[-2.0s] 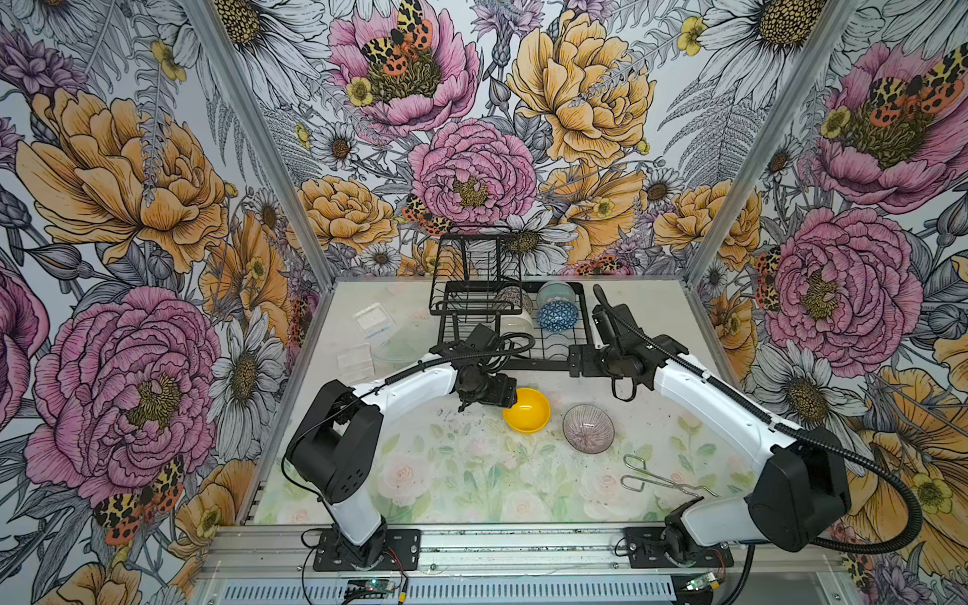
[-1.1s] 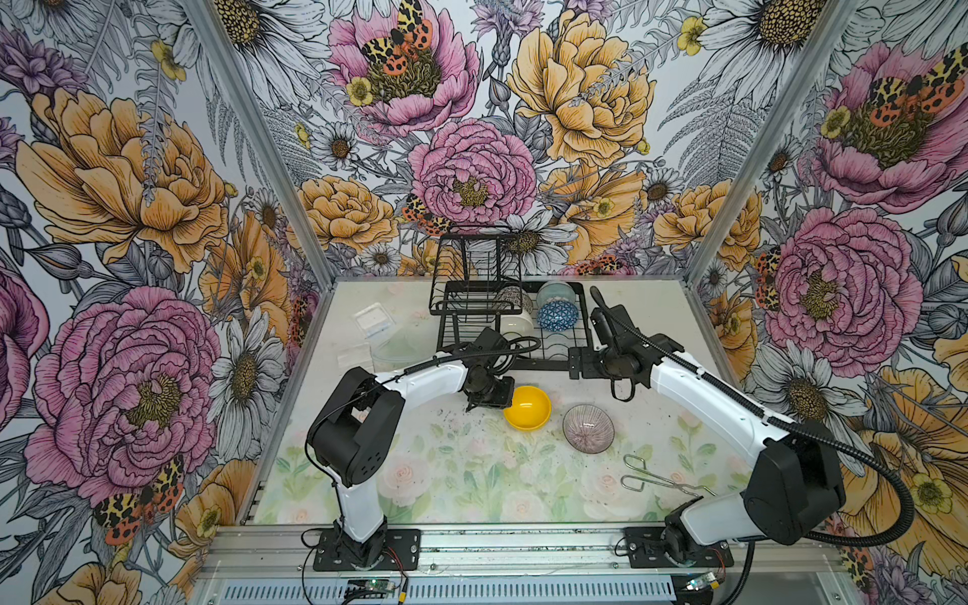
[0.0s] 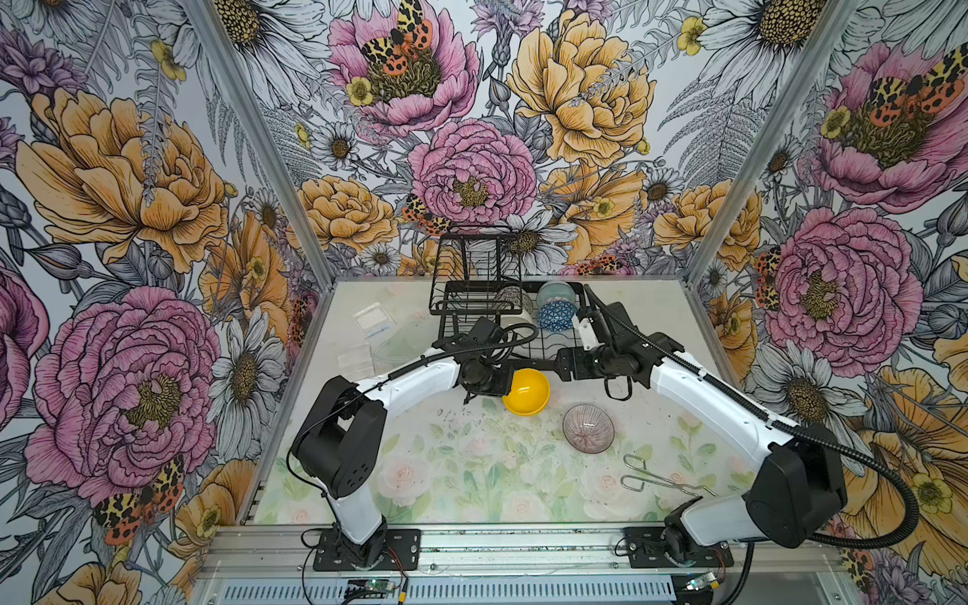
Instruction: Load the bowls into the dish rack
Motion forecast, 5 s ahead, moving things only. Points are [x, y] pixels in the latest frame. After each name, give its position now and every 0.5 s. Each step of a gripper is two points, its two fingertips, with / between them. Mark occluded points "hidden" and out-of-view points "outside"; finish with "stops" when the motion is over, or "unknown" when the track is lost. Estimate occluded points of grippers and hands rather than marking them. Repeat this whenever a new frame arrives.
yellow bowl: [526, 392] [526, 390] [528, 386] [529, 386] [530, 387] [531, 387] [536, 382] [548, 360] [539, 336] [524, 330] [518, 329]
robot's left gripper: [507, 389]/[509, 390] [508, 387]/[510, 387] [508, 382]/[511, 382] [507, 381]/[510, 381] [504, 375]/[517, 376] [494, 370]/[527, 375] [481, 349]/[517, 356] [412, 343]/[450, 338] [395, 360]/[431, 348] stops
robot's right gripper: [554, 367]/[588, 364] [544, 374]/[565, 370] [543, 380]/[555, 378] [547, 378]/[550, 378] [548, 381]/[550, 380] [548, 381]/[550, 381] [552, 377]/[554, 376] [572, 346]/[574, 345] [556, 320]/[559, 319] [538, 320]/[540, 319] [535, 320]/[537, 318]

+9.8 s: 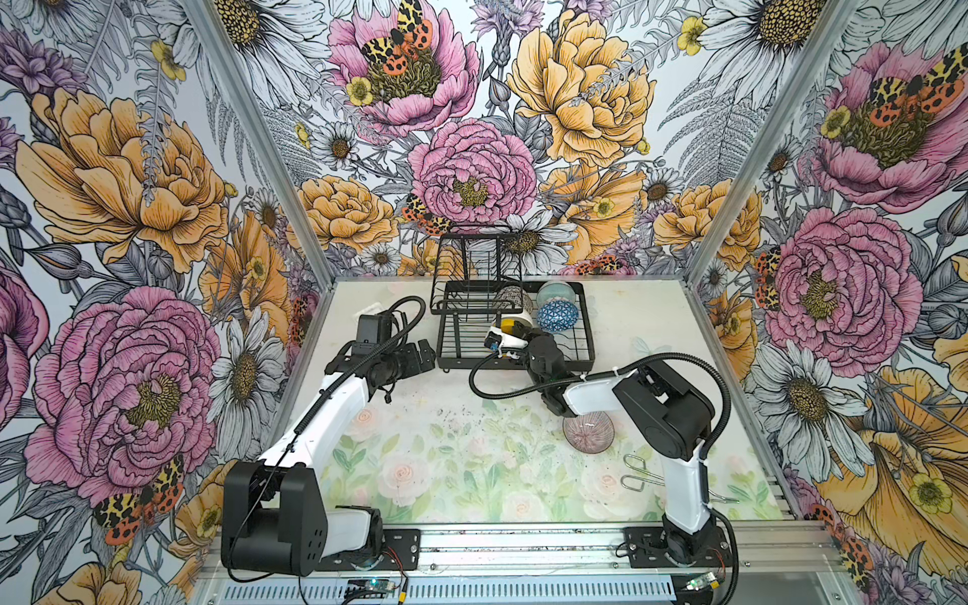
robot's left gripper: [400, 367]/[434, 355] [399, 367]/[434, 355] [398, 369]/[433, 356] [398, 369]/[433, 356] [398, 369]/[433, 357] [398, 369]/[433, 357] [398, 369]/[432, 356] [397, 368]/[432, 356] [399, 369]/[433, 357] [420, 358]/[458, 354] [463, 356]/[501, 361]
robot's right gripper: [518, 323]/[520, 321] [518, 319]/[519, 318] [519, 324]/[520, 323] [518, 331]/[519, 329] [520, 332]/[521, 329] [517, 334]/[523, 324] [514, 337]/[529, 316] [516, 340]/[537, 312] [527, 343]/[552, 315] [566, 330]/[606, 312] [618, 332]/[663, 335]

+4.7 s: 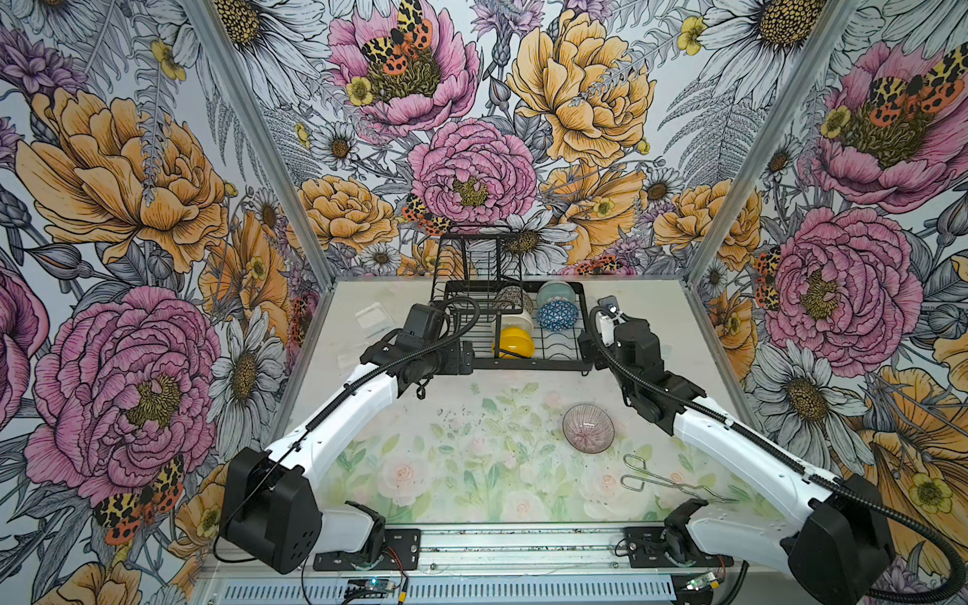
pink patterned bowl: [588, 428] [588, 428] [588, 428] [588, 428] [588, 428] [588, 428] [586, 428] [585, 429] [582, 427] [567, 406] [558, 382]
robot's left gripper: [435, 356]/[473, 356] [483, 364]/[520, 372] [521, 379]/[555, 393] [546, 404]/[574, 424] [556, 407]/[575, 422] [562, 412]/[573, 420] [563, 415]/[570, 420] [566, 417]/[568, 418] [566, 416]/[567, 417] [551, 392]/[552, 393] [536, 369]/[538, 370]
robot's right gripper: [584, 332]/[626, 320] [623, 347]/[665, 355] [627, 366]/[667, 378] [625, 367]/[665, 378] [625, 367]/[665, 378] [625, 368]/[665, 378] [625, 368]/[665, 378] [625, 368]/[665, 378] [624, 368]/[665, 378] [619, 366]/[658, 376] [600, 348]/[635, 353]

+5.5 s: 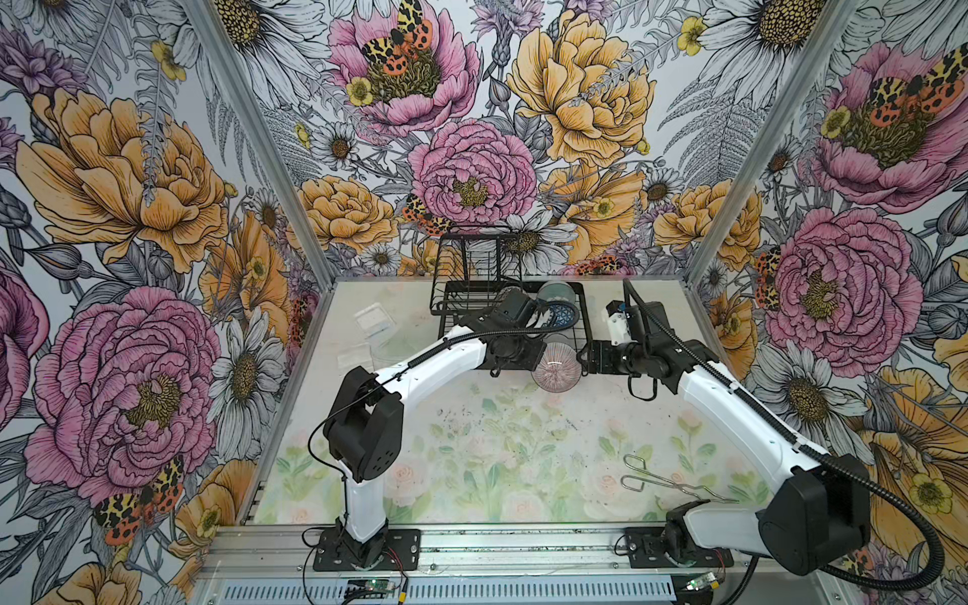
pink patterned bowl: [555, 368] [555, 365] [557, 362] [559, 360] [561, 363] [565, 361] [570, 337] [568, 334] [560, 340] stops
robot's left gripper: [536, 356]/[538, 357] [537, 353]/[539, 353] [538, 350]/[539, 350] [540, 347]/[542, 348] [527, 327]/[557, 341] [487, 304]/[526, 316] [399, 320]/[439, 315] [383, 339]/[422, 331] [388, 343]/[425, 334] stops
robot's right gripper: [578, 357]/[605, 358] [570, 361]/[588, 361] [570, 364]/[581, 364] [574, 361]/[578, 361] [575, 363]/[579, 363] [580, 361]/[584, 361] [591, 326]/[596, 325] [585, 332]/[589, 330] [576, 316]/[579, 314] [566, 319]/[569, 317] [565, 321]/[568, 318]

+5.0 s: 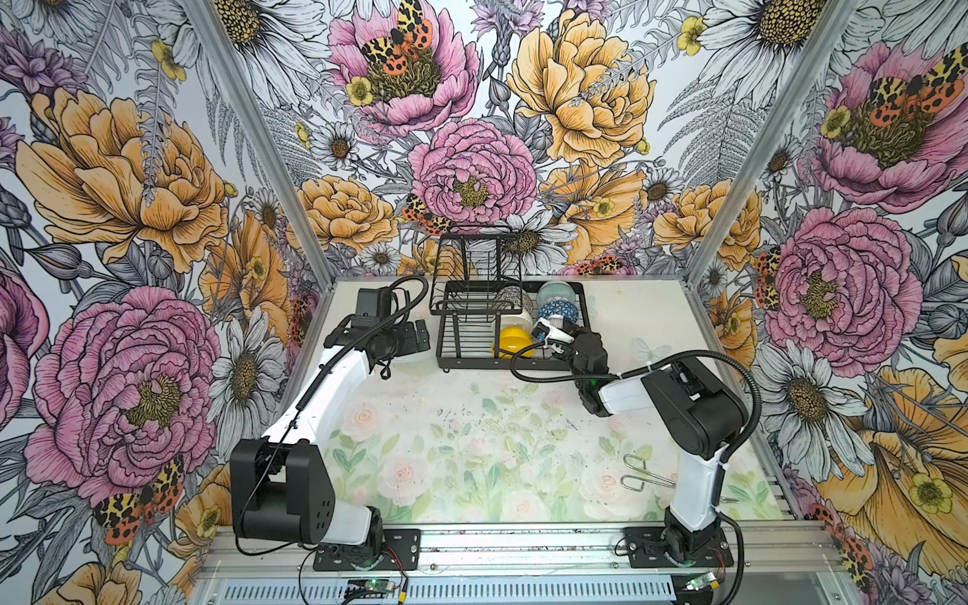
robot's right gripper: [565, 321]/[568, 318] [570, 320]/[572, 318] [568, 329]/[571, 326] [569, 332]/[571, 329] [566, 334]/[568, 330] [566, 334]/[568, 331] [560, 336]/[566, 330] [558, 337]/[565, 328] [551, 345]/[570, 320] [552, 342]/[572, 315] [557, 352]/[577, 323]

